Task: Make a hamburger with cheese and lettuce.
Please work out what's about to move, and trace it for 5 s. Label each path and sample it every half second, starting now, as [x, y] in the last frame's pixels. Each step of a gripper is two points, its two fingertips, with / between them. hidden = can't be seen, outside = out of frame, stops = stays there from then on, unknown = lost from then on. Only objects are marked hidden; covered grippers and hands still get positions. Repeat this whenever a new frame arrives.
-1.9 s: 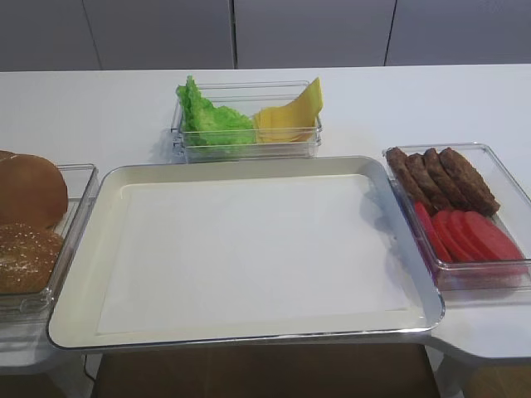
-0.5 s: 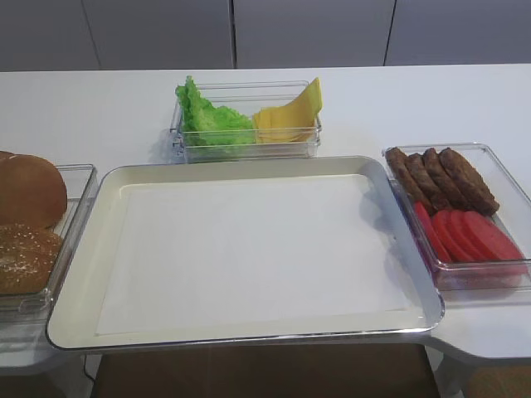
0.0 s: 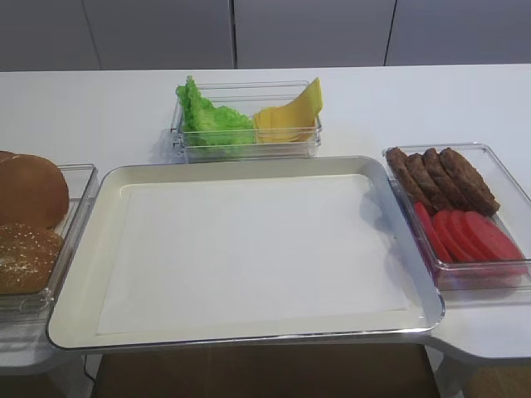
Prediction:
plain bottom bun half: [29, 192] [29, 192] [28, 192] [25, 190] [22, 188] [22, 187] [22, 185] [18, 176] [20, 108] [130, 124] [197, 139]
clear plastic bun bin: [21, 238] [21, 238] [21, 238] [18, 234] [15, 231] stops
robot's left gripper: outside outside outside outside outside outside outside outside outside/[0, 96] [110, 116]/[115, 122] [197, 121]/[200, 130]

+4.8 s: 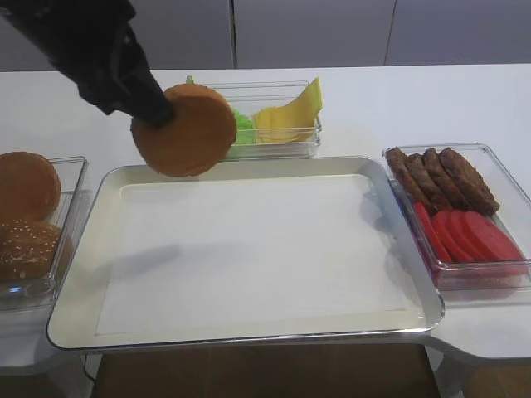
plain bottom bun half: [183, 130] [212, 148] [240, 167] [262, 182] [264, 187] [264, 187] [264, 188] [265, 190] [263, 206] [261, 226] [261, 226]
robot's left gripper: [159, 114]/[163, 123] [225, 142]/[227, 152] [238, 150]/[238, 161] [247, 171]/[247, 181] [250, 173]/[250, 183] [250, 173]/[250, 183] [249, 174]/[249, 185] [251, 178]/[251, 188] [248, 181]/[250, 206] [233, 196]/[237, 225] [201, 220]/[216, 246]

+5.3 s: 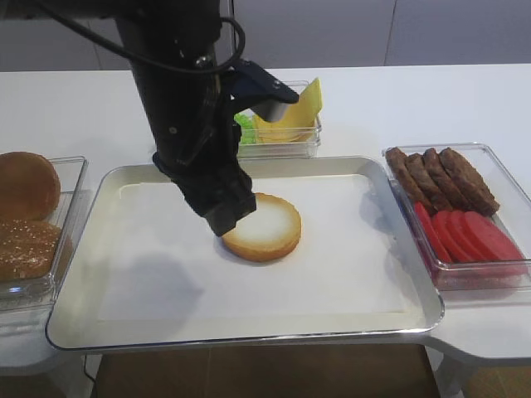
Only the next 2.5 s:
robot's left gripper: [203, 209]/[223, 232] [236, 197]/[263, 211] [211, 143]/[238, 154] [59, 211]/[79, 233] outside outside

